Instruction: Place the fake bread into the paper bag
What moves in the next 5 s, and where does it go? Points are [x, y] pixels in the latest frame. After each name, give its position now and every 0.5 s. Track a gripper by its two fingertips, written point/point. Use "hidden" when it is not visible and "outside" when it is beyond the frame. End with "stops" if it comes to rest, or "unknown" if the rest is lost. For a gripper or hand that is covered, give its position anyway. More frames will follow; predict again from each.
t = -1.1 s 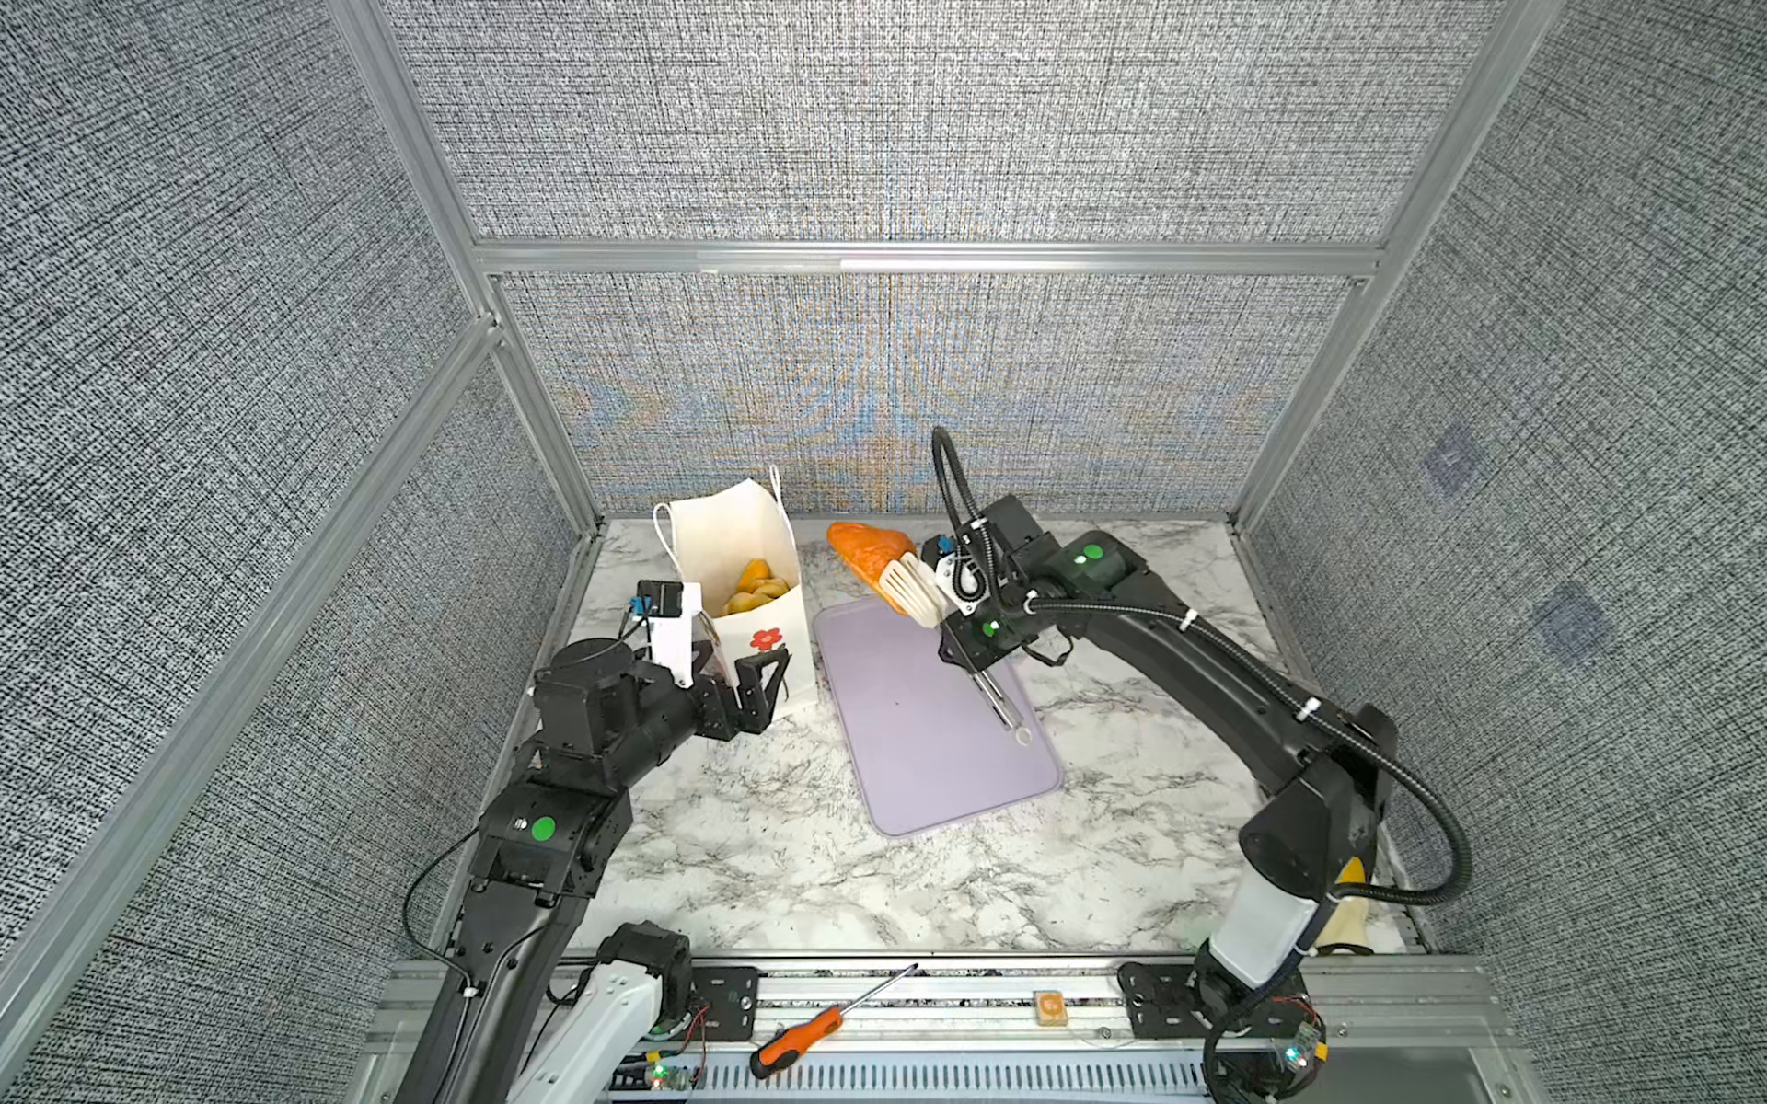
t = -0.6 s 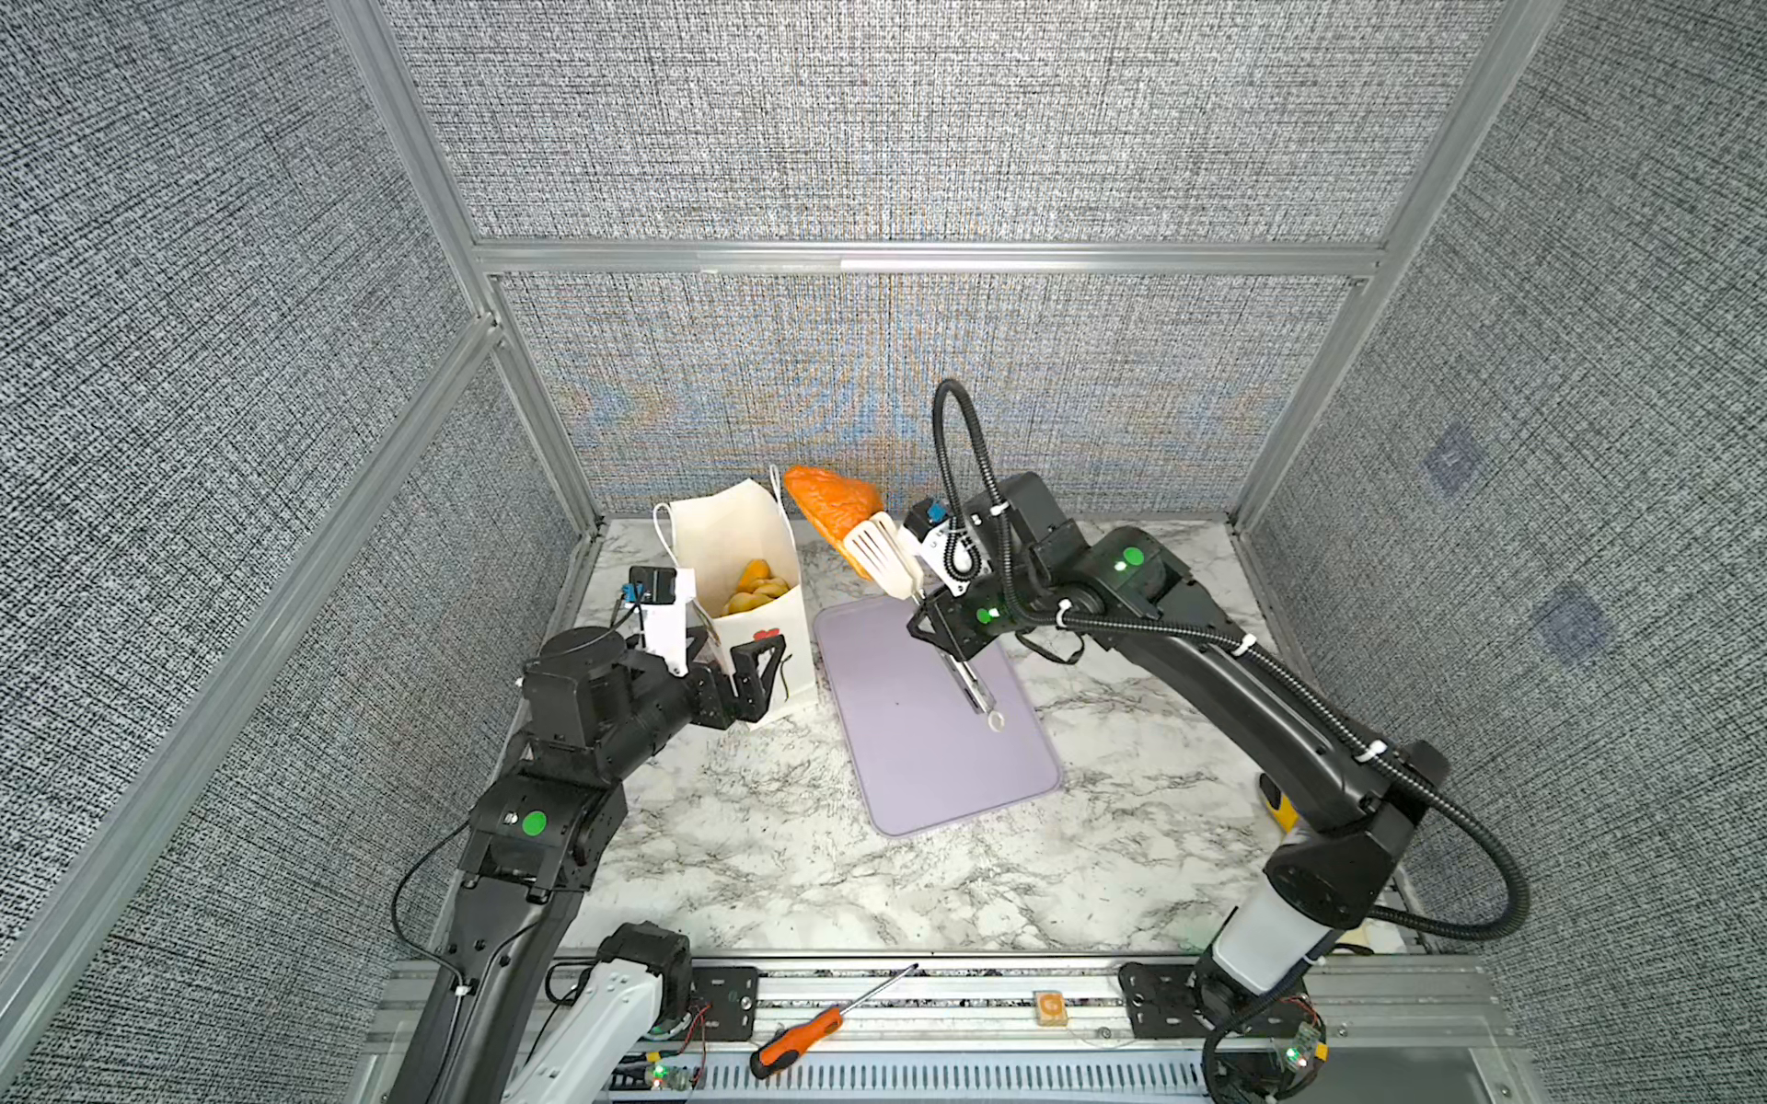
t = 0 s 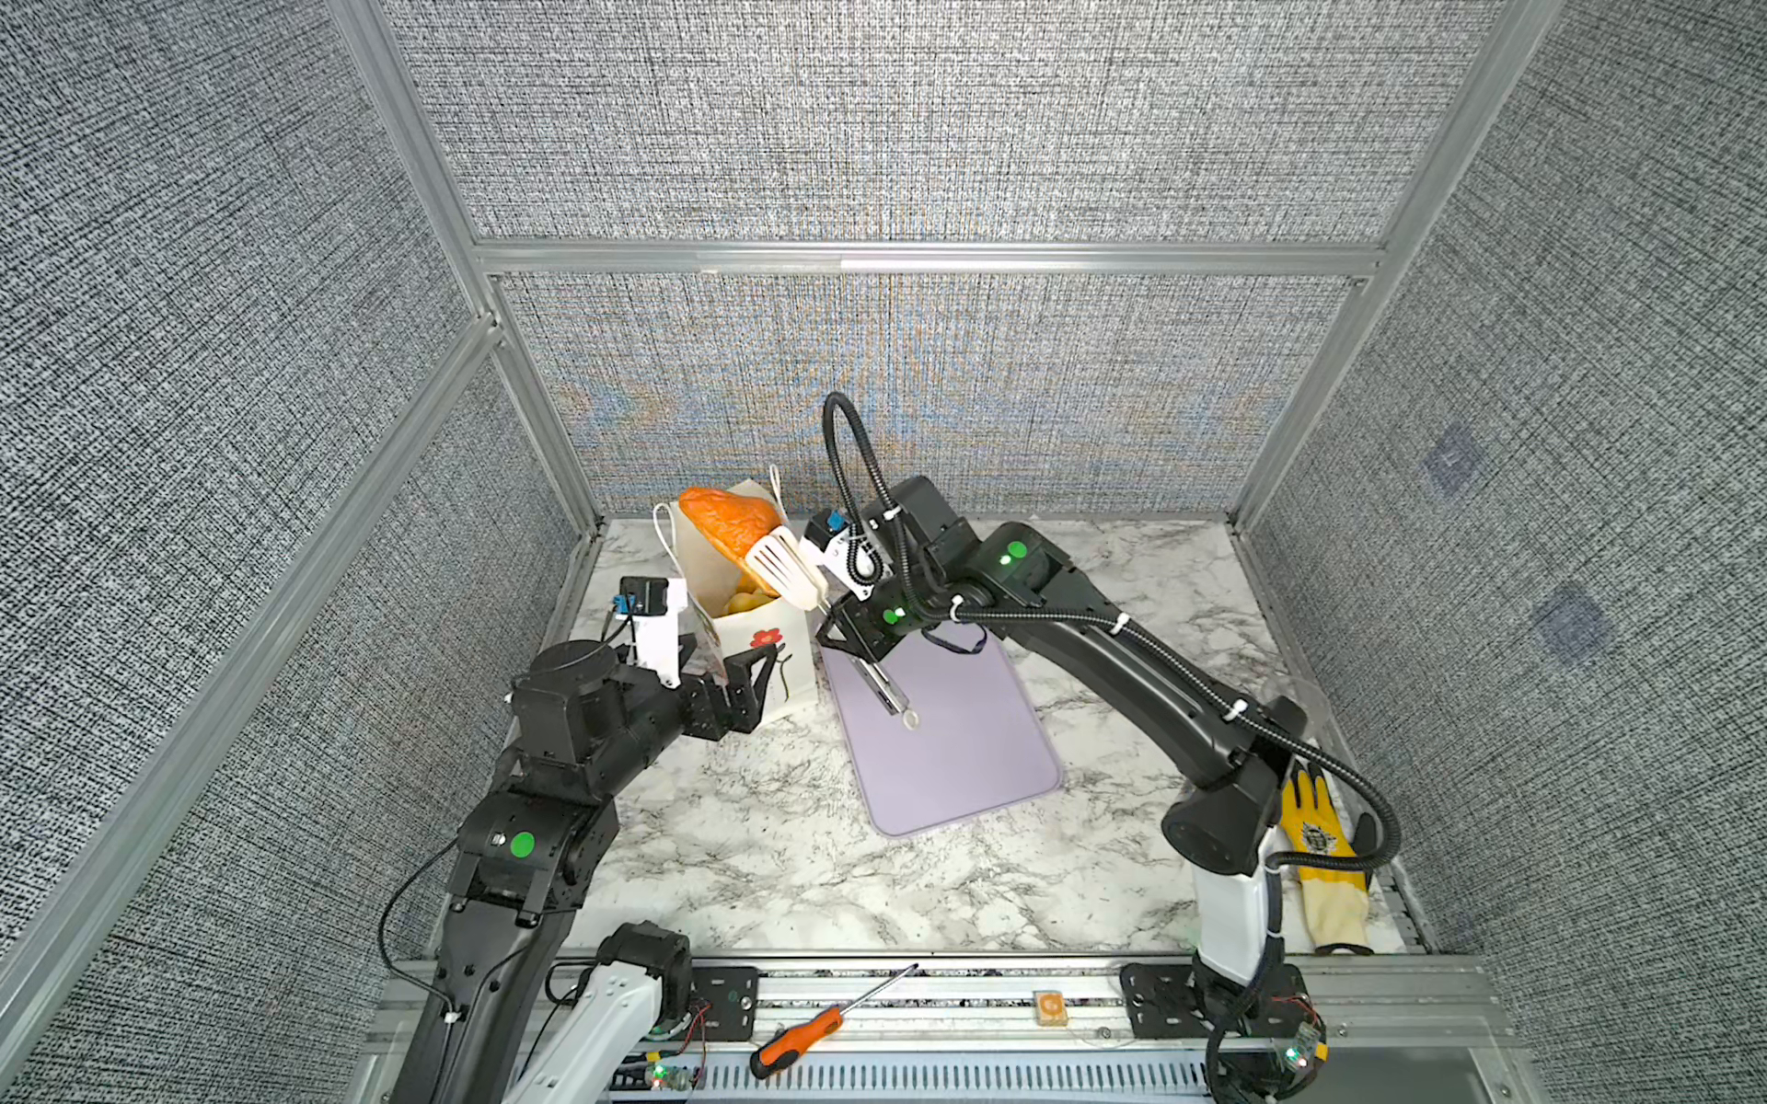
orange fake bread loaf: [734, 527] [734, 525] [732, 579] [729, 591] stops
metal tongs with white tips: [826, 615] [818, 610] [824, 601] [871, 595] [939, 650] [945, 679] [937, 688] stops
robot's left gripper: [697, 638]/[774, 649] [695, 644]/[772, 654] [696, 645]/[773, 655] [670, 652]/[751, 654] [631, 686]/[713, 667] [613, 735]/[691, 703] [615, 748]/[690, 712] [592, 780]/[663, 733] [585, 748]/[660, 712] [597, 708]/[671, 683] [621, 679]/[694, 664]
robot's right gripper: [822, 637]/[834, 627] [812, 630]/[824, 621] [808, 633]/[834, 614] [849, 626]/[877, 604] [944, 680]/[975, 662] [924, 691]/[953, 679] [913, 703]/[963, 683] [960, 675]/[1019, 648] [1111, 677]/[1180, 669] [1155, 673]/[1225, 680] [1175, 675]/[1246, 687]

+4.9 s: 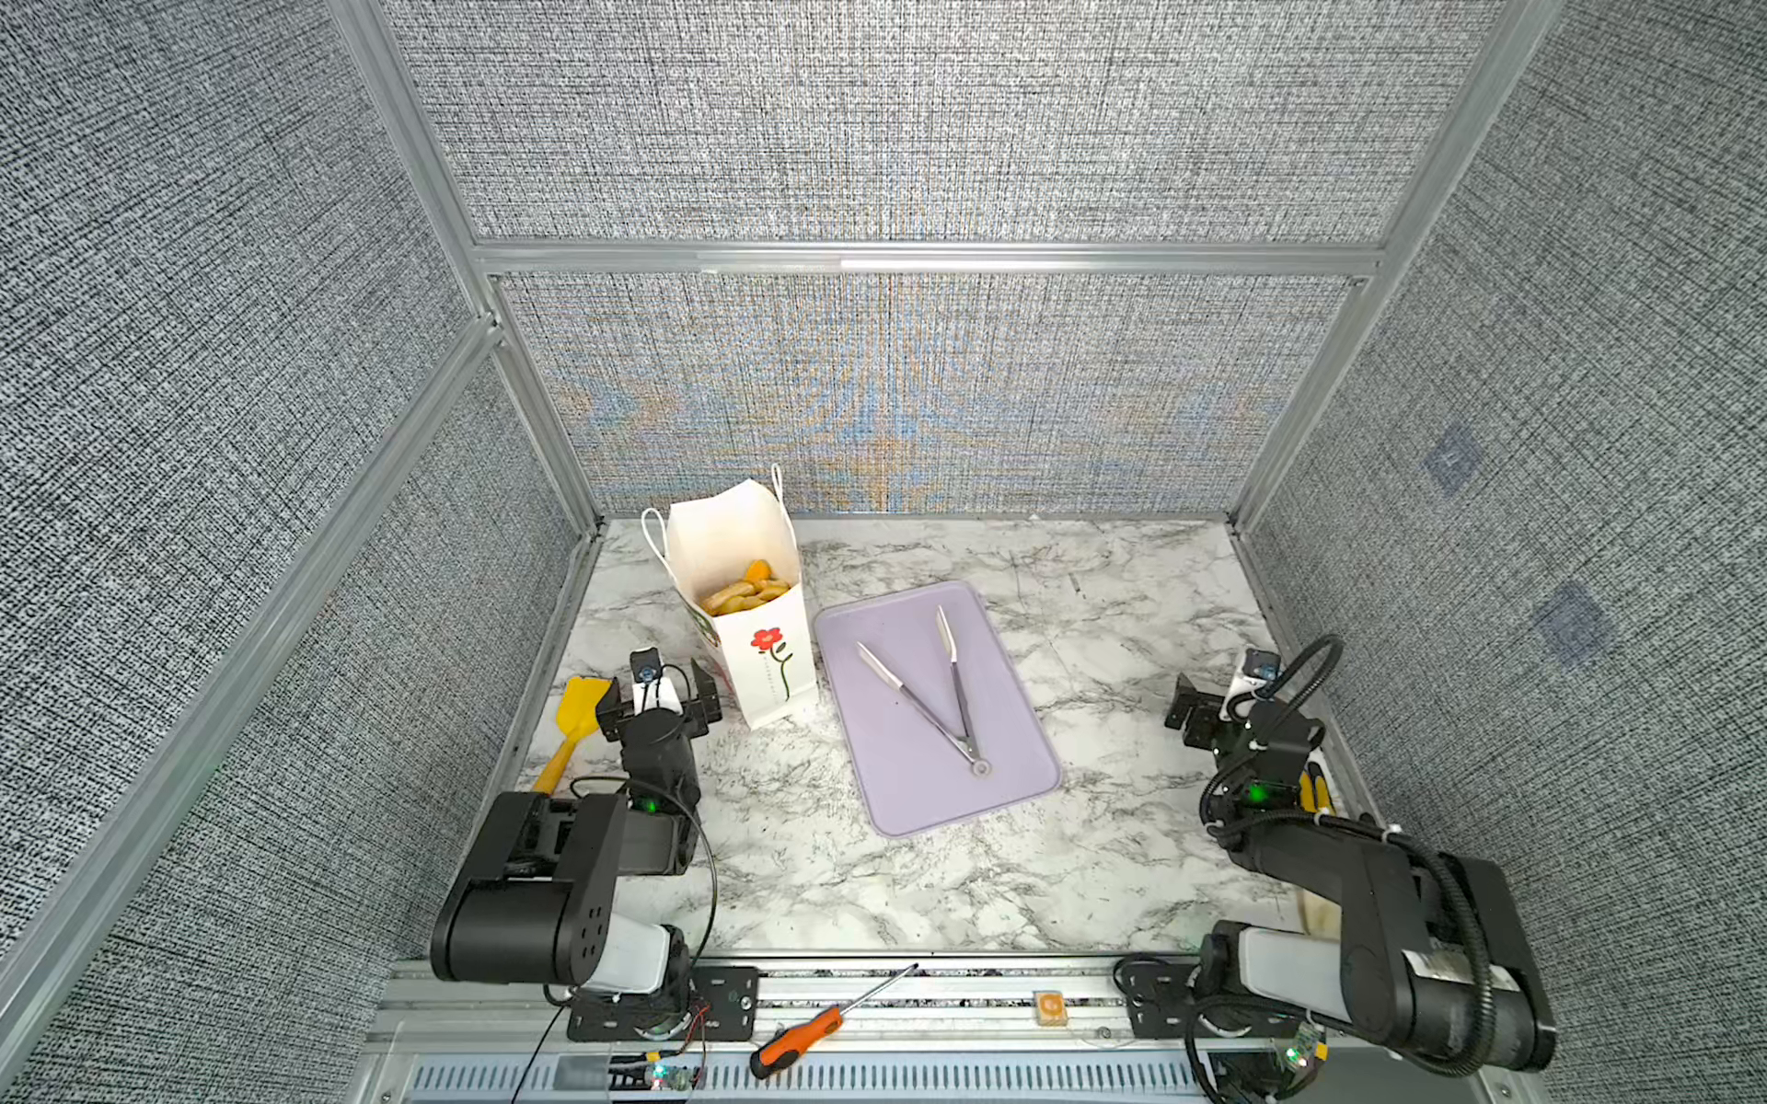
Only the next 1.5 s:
robot's right gripper: [1179, 677]/[1251, 691] [1148, 686]/[1212, 696] [1132, 663]/[1197, 668] [1133, 664]/[1198, 669]

